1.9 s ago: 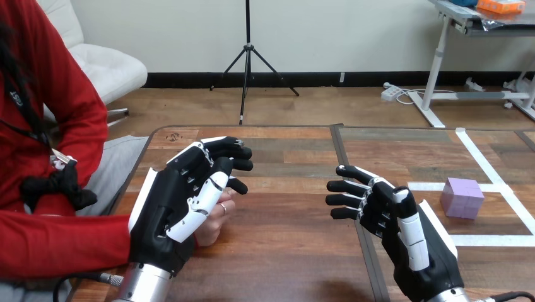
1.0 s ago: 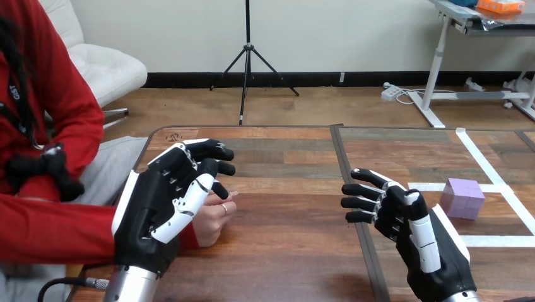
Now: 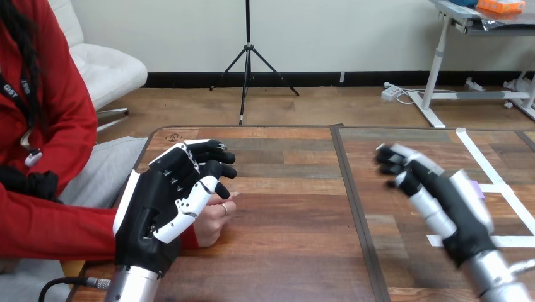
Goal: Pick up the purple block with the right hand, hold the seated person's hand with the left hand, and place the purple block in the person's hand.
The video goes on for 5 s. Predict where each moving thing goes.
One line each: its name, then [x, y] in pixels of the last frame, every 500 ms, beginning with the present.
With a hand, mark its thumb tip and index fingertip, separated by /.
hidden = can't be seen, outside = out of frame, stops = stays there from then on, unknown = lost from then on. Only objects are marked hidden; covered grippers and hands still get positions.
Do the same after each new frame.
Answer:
right robot hand: [395, 178]/[377, 151] [406, 156]/[403, 129] [416, 134]/[430, 107] [421, 125]/[447, 98] [424, 130]/[459, 101] [429, 148]/[469, 116] [434, 171]/[477, 136] [436, 188]/[479, 155] [431, 195]/[472, 165] [424, 198]/[464, 170] [423, 200]/[461, 172]

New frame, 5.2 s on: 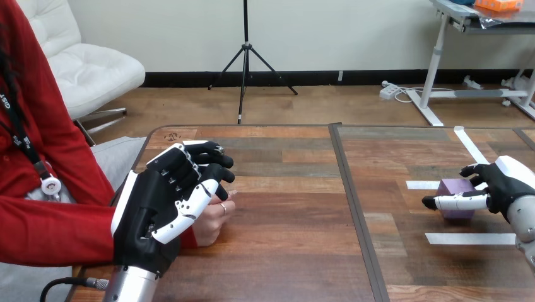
purple block: [456, 199] [455, 199] [451, 204] [452, 208] [454, 210] [455, 211] [456, 211] [456, 211] [447, 209] [446, 207] [442, 205]
left robot hand: [216, 166]/[232, 162] [216, 166]/[232, 162] [211, 165]/[227, 163] [207, 164]/[223, 163] [205, 164]/[221, 162] [202, 163]/[217, 162] [198, 162]/[212, 161] [194, 160]/[207, 159] [211, 174]/[209, 160] [206, 213]/[190, 157] [195, 214]/[176, 138]
right robot hand: [423, 201]/[461, 173] [424, 206]/[458, 175] [425, 215]/[449, 179] [430, 214]/[447, 181] [433, 212]/[449, 184] [433, 211]/[450, 184] [432, 211]/[449, 185] [431, 212]/[449, 185] [428, 209]/[445, 183] [427, 207]/[444, 182] [425, 205]/[442, 180]

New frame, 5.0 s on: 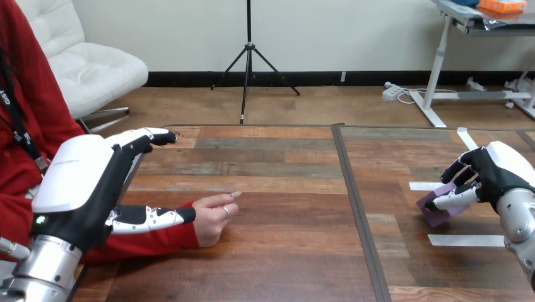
purple block: [442, 205] [440, 202] [439, 201] [438, 201] [438, 201] [438, 202] [437, 202] [436, 201] stops
left robot hand: [195, 214]/[176, 138] [193, 229]/[176, 146] [192, 242]/[182, 160] [192, 254]/[191, 175] [188, 262]/[192, 181] [183, 270]/[193, 187] [181, 267]/[193, 187] [181, 258]/[191, 183] [180, 261]/[191, 195] [181, 267]/[191, 208] [180, 266]/[190, 208]
right robot hand: [425, 205]/[442, 180] [423, 203]/[440, 178] [422, 203]/[439, 177] [421, 203]/[439, 177] [421, 203]/[439, 177] [421, 203]/[439, 178] [420, 203]/[438, 177] [419, 203]/[436, 177] stops
person's hand: [232, 193]/[242, 193] [222, 199]/[245, 201] [222, 199]/[245, 205] [218, 200]/[242, 206] [218, 200]/[242, 207] [218, 201]/[242, 209] [221, 201]/[246, 211] [227, 202]/[252, 214] [229, 203]/[255, 216] [231, 204]/[256, 217] [235, 204]/[259, 217]

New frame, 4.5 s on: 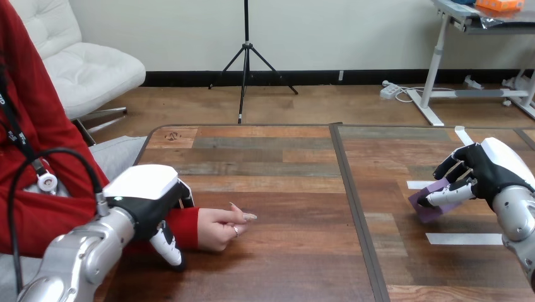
purple block: [435, 200] [433, 199] [432, 197] [431, 195] [431, 195] [431, 195] [431, 194] [431, 193] [429, 193] [420, 195] [415, 195]
left robot hand: [181, 267]/[191, 208] [180, 266]/[190, 208] [179, 265]/[189, 208] [179, 264]/[189, 209] [181, 259]/[188, 207] [183, 255]/[187, 206] [183, 251]/[184, 201] [184, 247]/[181, 196] [186, 234]/[181, 185] [191, 224]/[183, 174] [196, 215]/[186, 165]
right robot hand: [418, 201]/[435, 175] [417, 200]/[434, 174] [416, 199]/[432, 172] [415, 198]/[431, 171] [415, 197]/[431, 171] [415, 197]/[431, 171] [415, 196]/[431, 170] [415, 195]/[431, 169] [412, 194]/[429, 169] [404, 196]/[421, 170] [399, 197]/[417, 170]
person's hand: [231, 204]/[256, 217] [235, 204]/[259, 217] [239, 205]/[262, 218] [242, 205]/[266, 219] [244, 207]/[266, 216] [245, 209]/[267, 213] [244, 204]/[263, 206] [244, 197]/[259, 198] [253, 180]/[271, 196] [258, 163]/[286, 194] [261, 154]/[293, 186]

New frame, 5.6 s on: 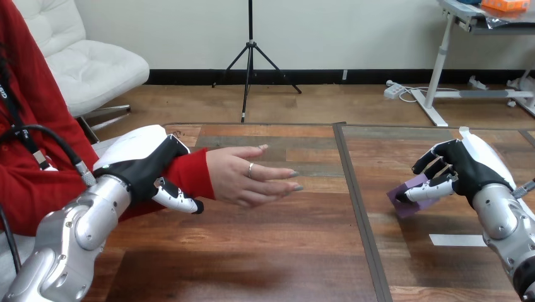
purple block: [413, 195] [403, 192] [385, 181] [368, 169] [353, 158] [337, 151] [319, 149] [301, 147] [287, 143] [275, 134] [271, 127]
left robot hand: [201, 208]/[190, 157] [206, 210]/[194, 159] [212, 213]/[200, 162] [219, 214]/[207, 164] [225, 215]/[212, 165] [228, 215]/[216, 165] [230, 216]/[217, 167] [230, 217]/[216, 168] [229, 217]/[215, 168] [230, 215]/[215, 166] [230, 212]/[213, 162]
right robot hand: [396, 197]/[414, 170] [387, 194]/[404, 167] [370, 184]/[387, 157] [354, 172]/[371, 144] [341, 163]/[356, 133] [324, 155]/[340, 125] [307, 153]/[322, 123] [290, 152]/[305, 122] [276, 148]/[290, 117] [264, 140]/[277, 108] [257, 134]/[271, 100]
person's hand: [267, 147]/[298, 174] [272, 153]/[301, 178] [277, 156]/[306, 182] [281, 152]/[312, 184] [283, 146]/[317, 182] [283, 142]/[320, 178] [281, 140]/[320, 175] [279, 139]/[319, 173] [271, 133]/[315, 166] [256, 118]/[312, 149] [251, 113]/[309, 142]

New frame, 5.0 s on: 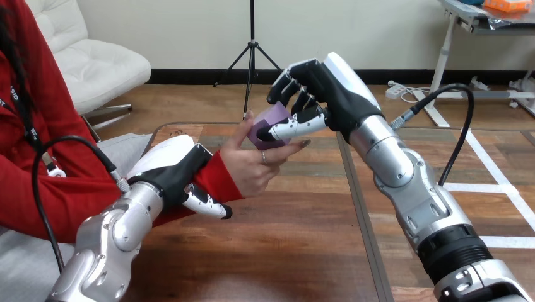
purple block: [271, 127] [269, 128] [272, 131] [275, 129] [278, 125] [281, 120] [275, 142] [266, 172] [217, 188] [204, 188] [193, 187]
left robot hand: [230, 213]/[213, 163] [232, 209]/[215, 159] [233, 209]/[216, 159] [241, 201]/[224, 149] [256, 187]/[237, 132] [270, 173]/[251, 115] [281, 160]/[258, 97] [291, 148]/[262, 77] [285, 162]/[253, 99] [259, 165]/[240, 117] [232, 166]/[227, 133]
right robot hand: [257, 134]/[271, 100] [256, 136]/[269, 101] [260, 138]/[272, 104] [261, 133]/[272, 101] [260, 122]/[270, 92] [259, 111]/[267, 83] [270, 108]/[273, 87] [286, 108]/[282, 96] [306, 115]/[295, 103] [341, 133]/[317, 113] [377, 150]/[339, 124]
person's hand: [251, 113]/[309, 142] [255, 118]/[310, 140] [261, 120]/[314, 146] [264, 118]/[317, 147] [263, 115]/[320, 143] [262, 112]/[323, 140] [258, 131]/[307, 163] [254, 159]/[286, 196] [203, 187]/[237, 210] [194, 186]/[224, 208] [189, 184]/[214, 206]

